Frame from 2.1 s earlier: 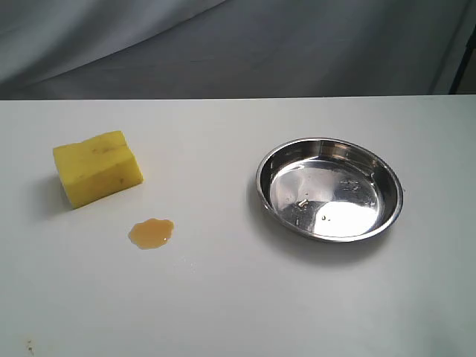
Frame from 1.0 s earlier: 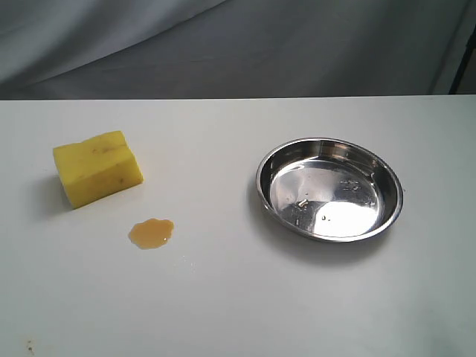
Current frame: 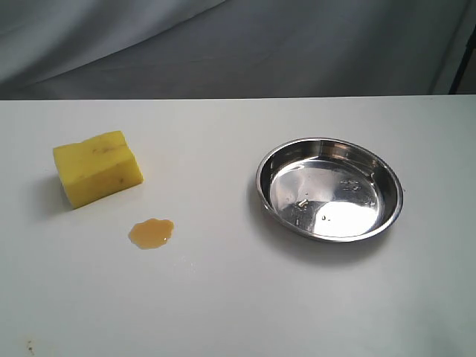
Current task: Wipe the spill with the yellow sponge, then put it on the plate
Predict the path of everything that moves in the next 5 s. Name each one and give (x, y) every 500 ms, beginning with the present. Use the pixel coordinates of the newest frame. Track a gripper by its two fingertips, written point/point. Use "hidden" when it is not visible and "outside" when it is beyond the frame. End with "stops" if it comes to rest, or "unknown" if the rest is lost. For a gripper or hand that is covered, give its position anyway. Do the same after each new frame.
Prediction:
robot's left gripper: outside outside outside outside (31, 155)/(31, 155) (31, 155)/(31, 155) (31, 155)/(31, 155) (31, 155)/(31, 155) (27, 152)/(27, 152) (31, 146)/(31, 146) (29, 141)/(30, 141)

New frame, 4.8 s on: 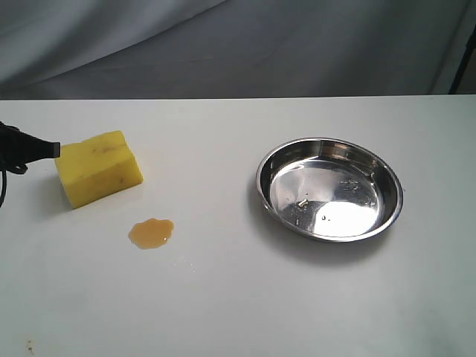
yellow sponge: (97, 169) (97, 169) (97, 169) (97, 169) (97, 169) (97, 168) (85, 169) (90, 169) (99, 174) (104, 179) (116, 194)
robot's left gripper: (29, 142)/(30, 142) (20, 139)/(38, 140) (10, 151)/(76, 159) (77, 143)/(130, 173) (77, 141)/(131, 168) (61, 156)/(121, 168) (83, 163)/(87, 163) (90, 161)/(93, 162) (105, 170)/(106, 171) (105, 183)/(107, 184) (118, 202)/(120, 203)

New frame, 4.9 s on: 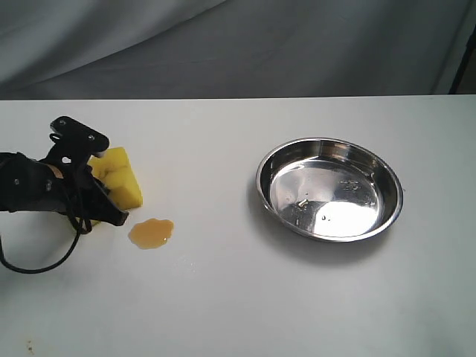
yellow sponge: (106, 190) (152, 210) (160, 223) (160, 230) (164, 212) (155, 207) (170, 238) (189, 260) (170, 236) (115, 207) (60, 170)
robot's left gripper: (108, 197)/(110, 198) (164, 227)/(165, 228) (168, 243)/(170, 244) (168, 250)/(169, 251) (177, 212)/(179, 213) (152, 195)/(154, 196) (158, 229)/(159, 230) (193, 254)/(194, 256) (193, 242)/(195, 243) (96, 198)/(97, 199) (57, 160)/(58, 161)

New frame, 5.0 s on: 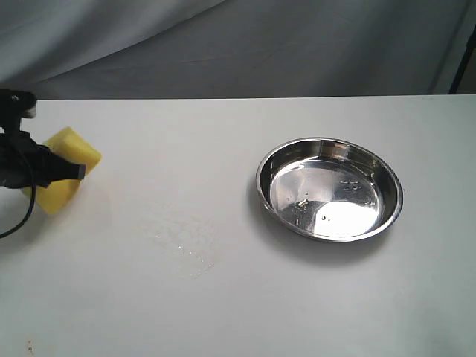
yellow sponge: (60, 170) (39, 179) (74, 192) (124, 204) (176, 220) (210, 242) (209, 246) (152, 224) (90, 197) (59, 176) (57, 152)
robot's left gripper: (57, 160)/(58, 161) (23, 158)/(25, 158) (51, 193)/(53, 193) (128, 207)/(129, 207) (191, 236)/(192, 237) (232, 274)/(233, 275) (227, 273)/(229, 274) (154, 230)/(155, 230) (78, 209)/(79, 209) (57, 194)/(59, 194) (40, 134)/(42, 134)

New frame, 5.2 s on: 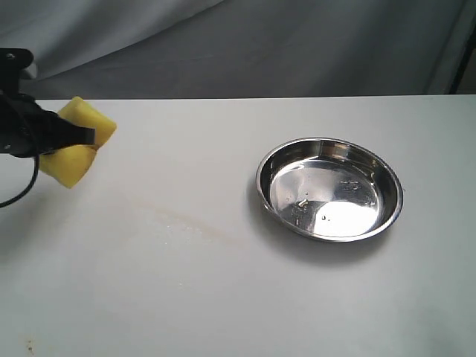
yellow sponge: (74, 141) (186, 131) (274, 103) (327, 142) (353, 169) (339, 179) (331, 185) stops
robot's left gripper: (75, 133)/(77, 133) (188, 129)/(190, 129) (274, 108)/(276, 109) (355, 142)/(357, 143) (356, 167)/(357, 168) (333, 176)/(335, 177) (333, 177)/(334, 178) (332, 179)/(333, 180) (324, 166)/(343, 192) (325, 140)/(360, 183) (326, 97)/(368, 142)

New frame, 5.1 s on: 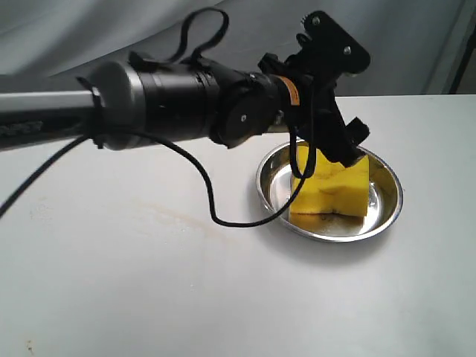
robot's left gripper: (323, 87)/(367, 133) (298, 15)/(353, 71) (238, 24)/(283, 81) (129, 28)/(169, 99) outside/(70, 65) outside outside outside outside outside outside

